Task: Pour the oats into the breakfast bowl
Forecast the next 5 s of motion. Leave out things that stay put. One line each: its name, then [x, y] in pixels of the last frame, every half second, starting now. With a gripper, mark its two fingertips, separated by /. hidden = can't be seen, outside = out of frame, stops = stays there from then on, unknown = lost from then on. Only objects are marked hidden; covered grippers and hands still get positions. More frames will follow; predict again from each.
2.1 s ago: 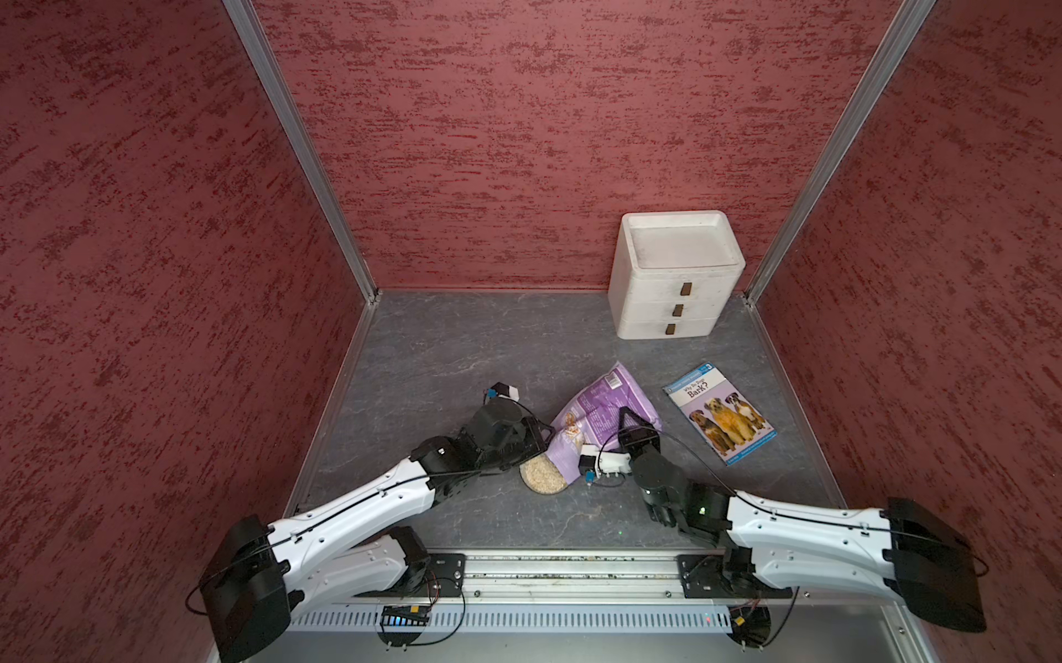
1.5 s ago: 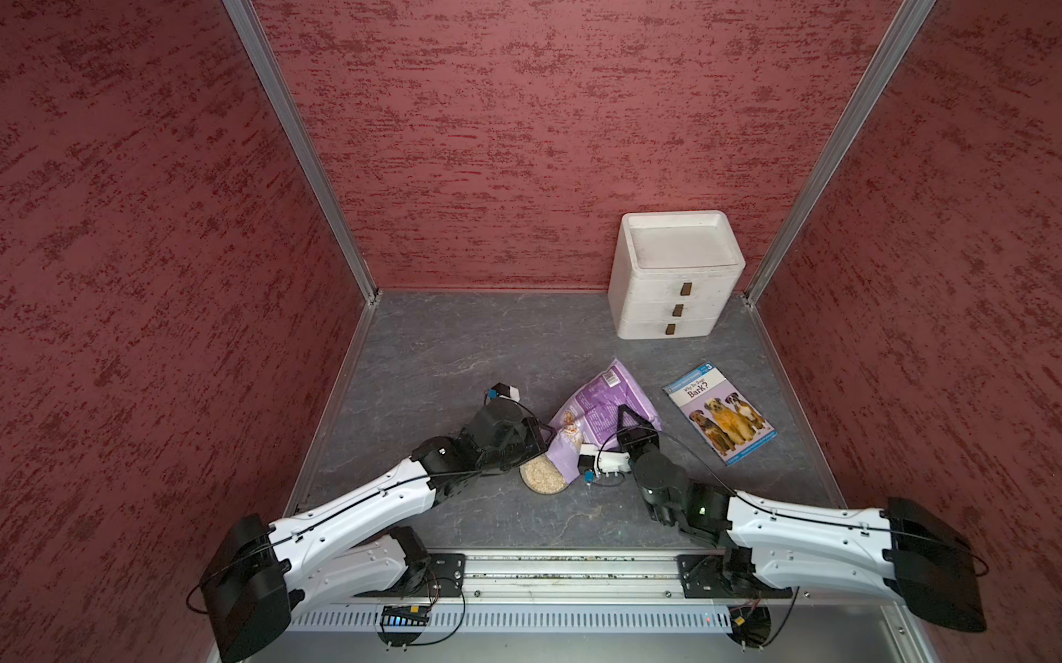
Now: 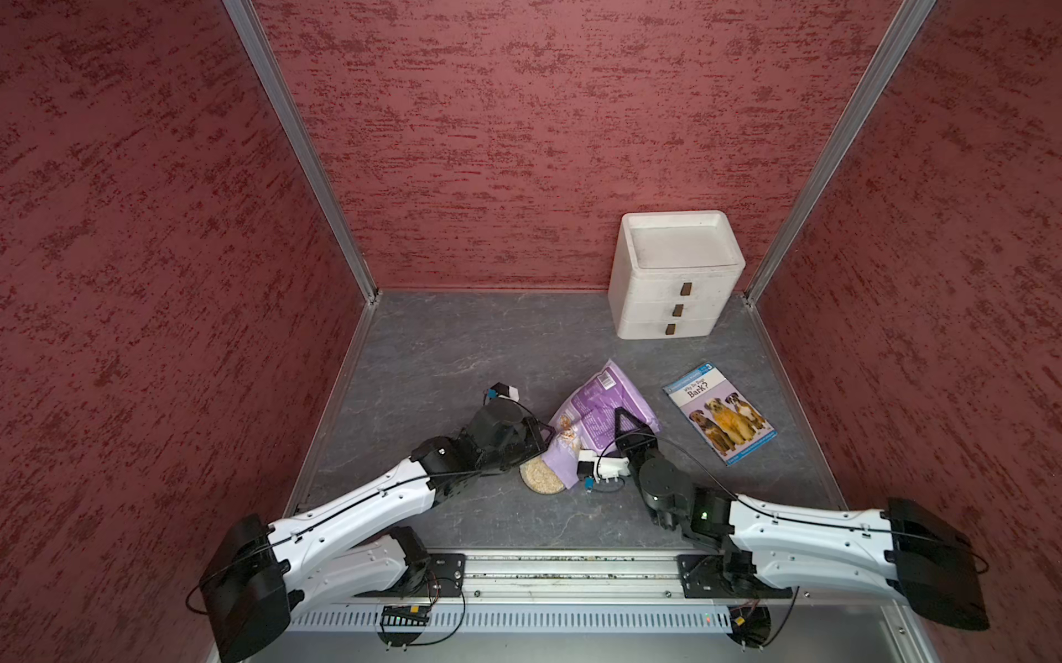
purple oats bag: [597, 421] [597, 421] [597, 422] [599, 424] [603, 428] [601, 427] [598, 420] [605, 406] [602, 399] [594, 409] [594, 415]
robot's left gripper: [543, 438]/[554, 432] [541, 436]/[553, 430] [541, 436]/[552, 430] [540, 435]/[551, 429] [537, 432]/[548, 426] [528, 427]/[537, 421] [504, 403]/[514, 397] [504, 396]/[517, 391] [543, 403]/[560, 400] [559, 413]/[577, 411] [556, 421]/[572, 418]
robot's right gripper: [621, 419]/[619, 411] [621, 419]/[619, 411] [622, 419]/[620, 410] [623, 426]/[623, 416] [632, 433]/[635, 421] [631, 436]/[638, 424] [625, 438]/[636, 426] [616, 429]/[629, 422] [602, 423]/[614, 419] [597, 433]/[610, 429] [595, 437]/[608, 434]

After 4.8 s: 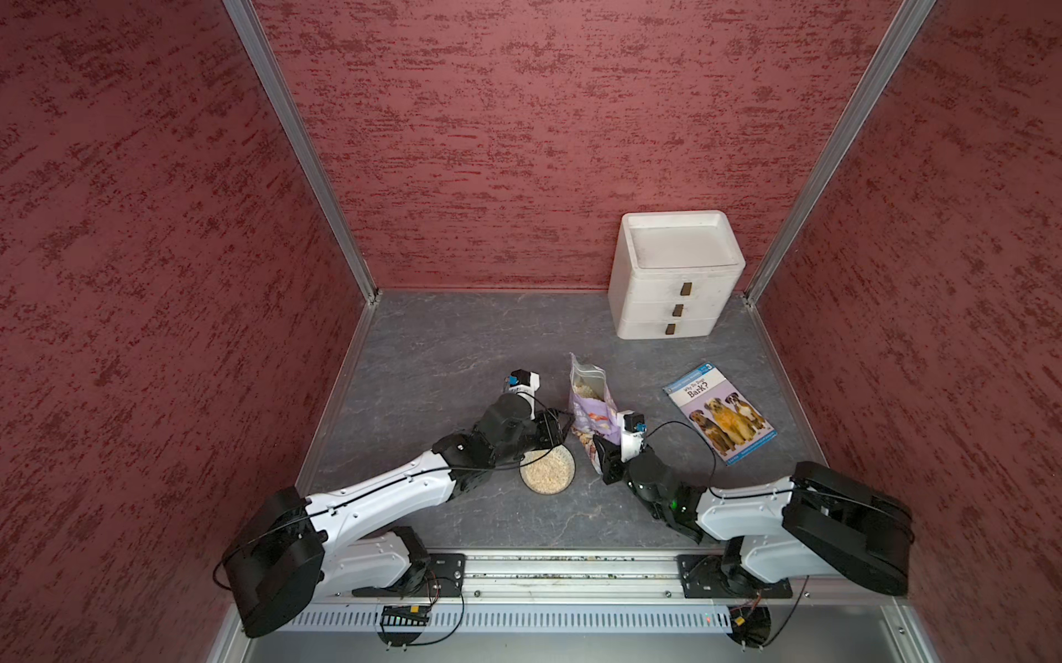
purple oats bag: [594, 413] [594, 419] [596, 421] [597, 422] [599, 425] [602, 428] stops
robot's left gripper: [557, 420]/[574, 418] [554, 424]/[570, 420] [558, 419]/[573, 415] [562, 421]/[576, 417] [561, 420]/[576, 415] [561, 419]/[575, 414] [564, 416]/[577, 410] [574, 420]/[586, 414] stops
robot's right gripper: [596, 436]/[608, 433] [592, 441]/[613, 435] [592, 434]/[624, 426] [595, 420]/[633, 405] [579, 415]/[619, 396] [599, 412]/[603, 410] [604, 414]/[613, 410] [614, 430]/[626, 425] [620, 438]/[621, 437] [609, 433]/[627, 426] [611, 425]/[613, 424]

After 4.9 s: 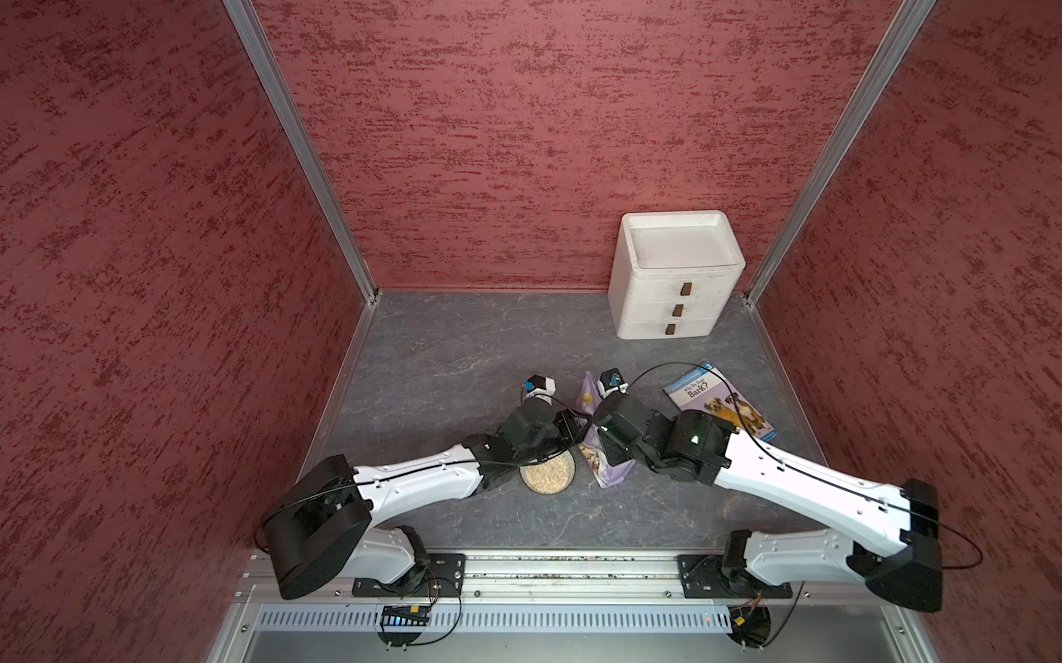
robot's right gripper: [610, 425]/[612, 425] [604, 414]/[615, 410] [602, 410]/[610, 407] [599, 402]/[601, 401] [596, 396]/[601, 394] [592, 390]/[603, 387] [591, 382]/[593, 381] [587, 375]/[588, 375] [579, 375]/[597, 370] [582, 384]/[604, 377] [598, 393]/[599, 392]

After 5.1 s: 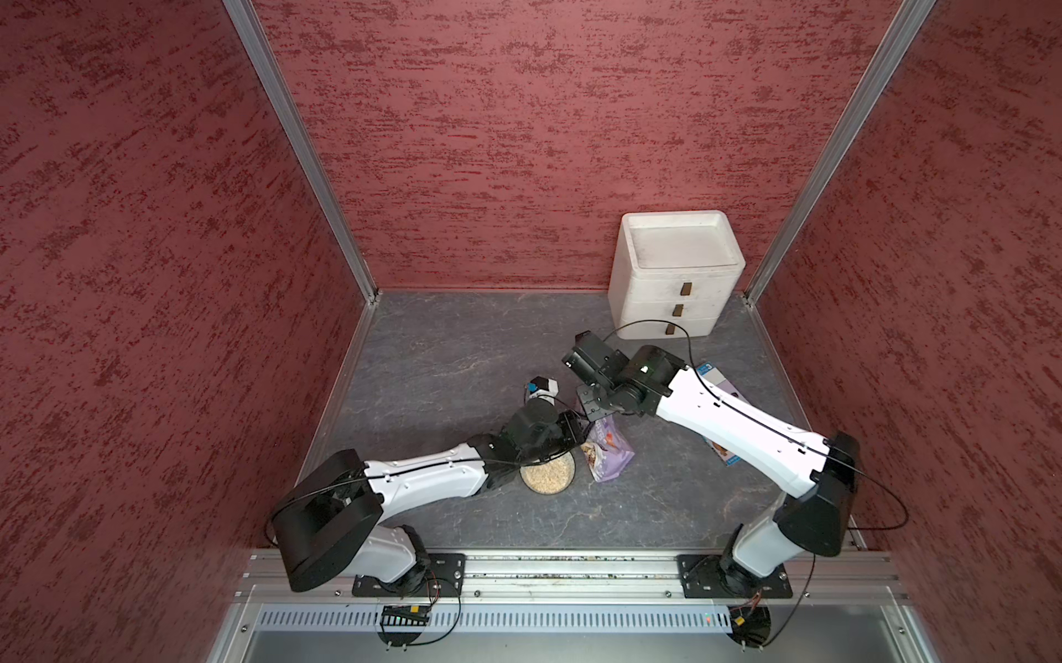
robot's left gripper: [583, 426]/[593, 421] [583, 426]/[594, 422] [583, 426]/[594, 422] [583, 426]/[594, 422] [583, 426]/[594, 421] [583, 426]/[594, 421] [584, 426]/[594, 421] [584, 426]/[594, 421] [577, 422]/[598, 414] [550, 412]/[574, 405] [467, 371]/[504, 358]
robot's right gripper: [598, 394]/[600, 393] [592, 403]/[604, 398] [603, 410]/[605, 409] [603, 418]/[608, 416] [607, 418]/[609, 417] [610, 425]/[612, 424] [608, 434]/[619, 429] [617, 441]/[619, 440] [597, 422]/[640, 411] [606, 403]/[652, 394] [647, 348]/[694, 351]

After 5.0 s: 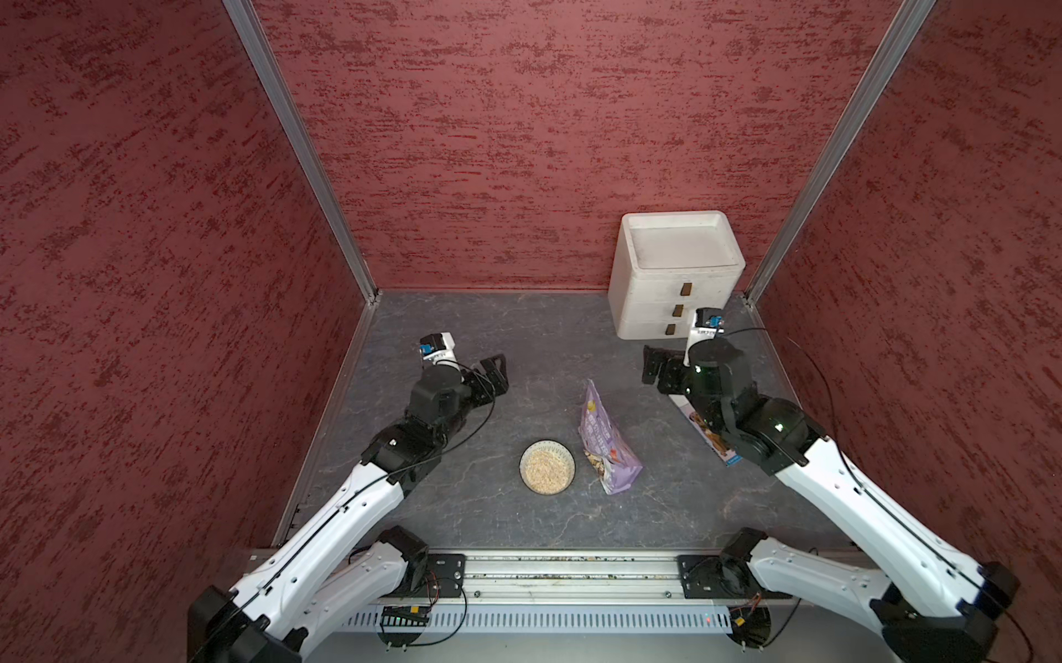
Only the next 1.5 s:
robot's left gripper: [467, 371]/[504, 358] [395, 382]/[432, 363] [391, 380]/[429, 367] [410, 378]/[448, 372]
robot's right gripper: [647, 348]/[694, 351] [677, 358]/[718, 363] [698, 354]/[740, 363] [682, 376]/[721, 380]

